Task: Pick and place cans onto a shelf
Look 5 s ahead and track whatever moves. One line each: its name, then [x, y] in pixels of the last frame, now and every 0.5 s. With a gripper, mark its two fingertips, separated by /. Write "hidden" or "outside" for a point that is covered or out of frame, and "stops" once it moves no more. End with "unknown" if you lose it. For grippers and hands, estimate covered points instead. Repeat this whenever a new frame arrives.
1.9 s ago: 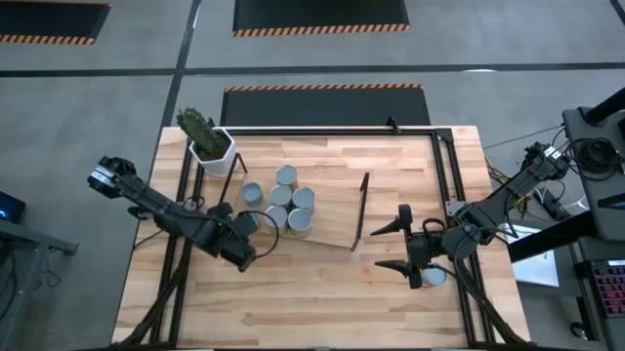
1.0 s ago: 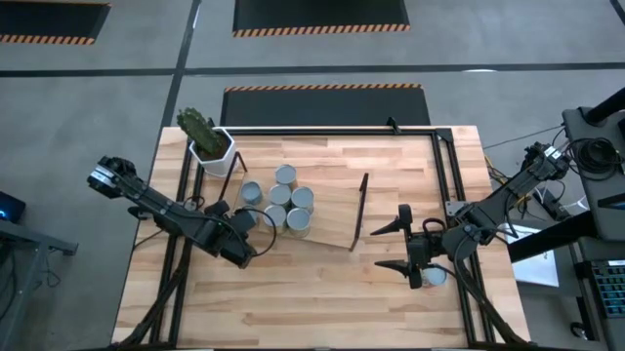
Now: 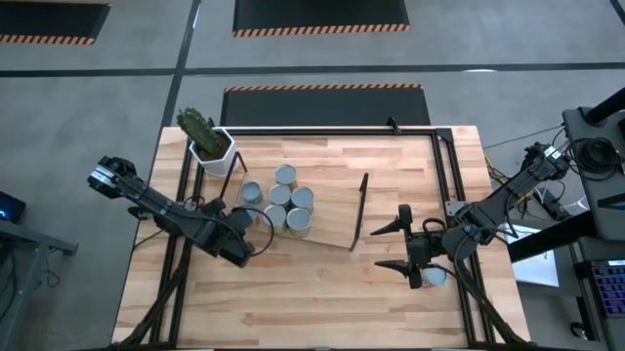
robot's left gripper: [241, 224]/[241, 224] [245, 228]/[245, 228] [245, 239]/[245, 239] [251, 237]/[251, 237] [253, 228]/[253, 228] [252, 218]/[252, 218] [247, 216]/[247, 216] [250, 218]/[250, 218] [253, 218]/[253, 218] [250, 222]/[250, 222] [251, 223]/[251, 223]

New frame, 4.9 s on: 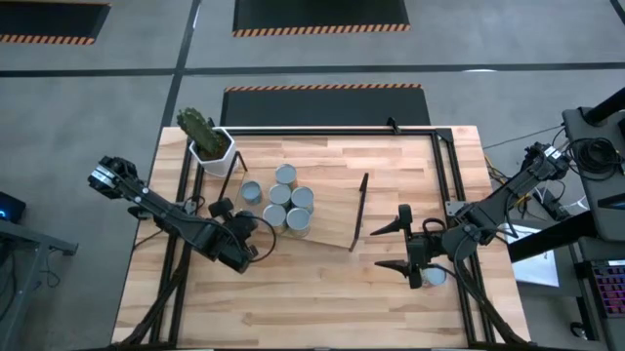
robot's left gripper: [250, 222]/[250, 222] [245, 238]/[245, 238] [243, 229]/[243, 229] [261, 228]/[261, 228] [252, 241]/[252, 241] [235, 235]/[235, 235] [240, 231]/[240, 231] [241, 225]/[241, 225] [248, 232]/[248, 232] [245, 225]/[245, 225] [238, 222]/[238, 222]
robot's right gripper: [374, 262]/[370, 236] [374, 262]/[370, 236] [374, 262]/[370, 236] [374, 262]/[370, 236] [372, 255]/[371, 228] [353, 211]/[353, 207] [332, 200]/[332, 199] [334, 201]/[334, 201] [336, 218]/[336, 218] [338, 224]/[338, 223] [356, 215]/[356, 215]

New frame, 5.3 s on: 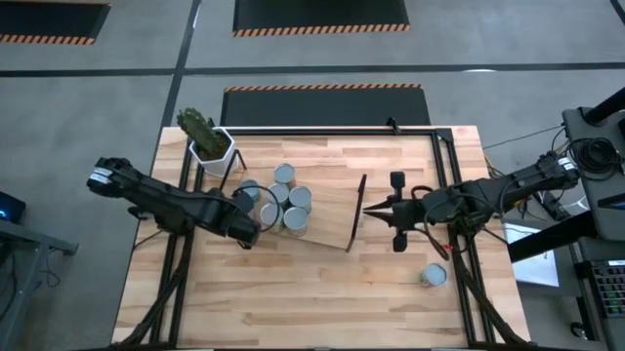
robot's left gripper: [239, 217]/[239, 217] [245, 209]/[245, 209] [245, 210]/[245, 210] [244, 220]/[244, 220] [242, 215]/[242, 215] [239, 229]/[239, 229] [236, 220]/[236, 220] [247, 213]/[247, 213] [250, 207]/[250, 207] [249, 215]/[249, 215] [251, 223]/[251, 223]

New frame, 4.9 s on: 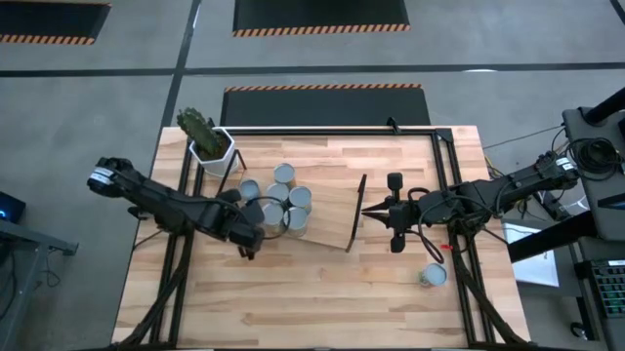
robot's left gripper: [251, 221]/[251, 221] [247, 224]/[247, 224] [245, 220]/[245, 220] [247, 214]/[247, 214] [240, 212]/[240, 212] [247, 228]/[247, 228] [235, 222]/[235, 222] [246, 205]/[246, 205] [245, 209]/[245, 209] stops

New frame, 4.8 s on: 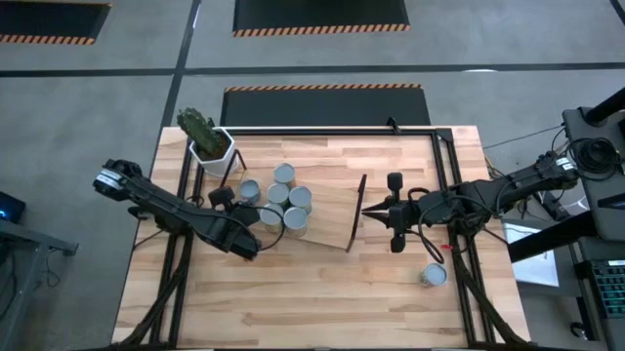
robot's left gripper: [245, 209]/[245, 209] [249, 212]/[249, 212] [246, 216]/[246, 216] [246, 236]/[246, 236] [241, 224]/[241, 224] [247, 222]/[247, 222] [249, 209]/[249, 209] [245, 214]/[245, 214] [243, 218]/[243, 218] [233, 225]/[233, 225] [236, 219]/[236, 219]

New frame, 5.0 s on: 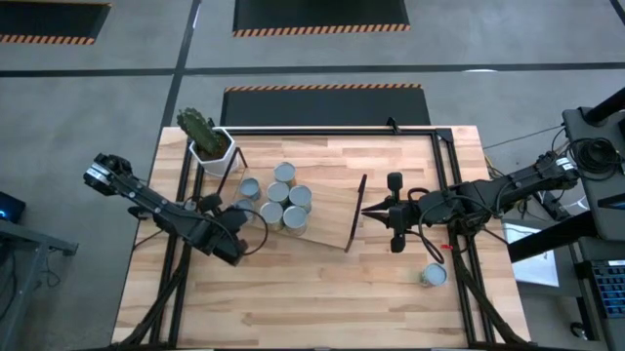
robot's left gripper: [236, 219]/[236, 219] [244, 228]/[244, 228] [254, 230]/[254, 230] [251, 229]/[251, 229] [252, 229]/[252, 229] [243, 224]/[243, 224] [249, 217]/[249, 217] [250, 211]/[250, 211] [247, 211]/[247, 211] [250, 208]/[250, 208] [268, 210]/[268, 210]
robot's right gripper: [361, 212]/[361, 211] [361, 212]/[361, 211] [359, 215]/[359, 214] [359, 215]/[359, 215] [359, 215]/[359, 215] [359, 215]/[359, 215] [359, 215]/[359, 215] [359, 215]/[359, 215] [359, 215]/[359, 215] [359, 215]/[359, 215] [359, 229]/[359, 229]

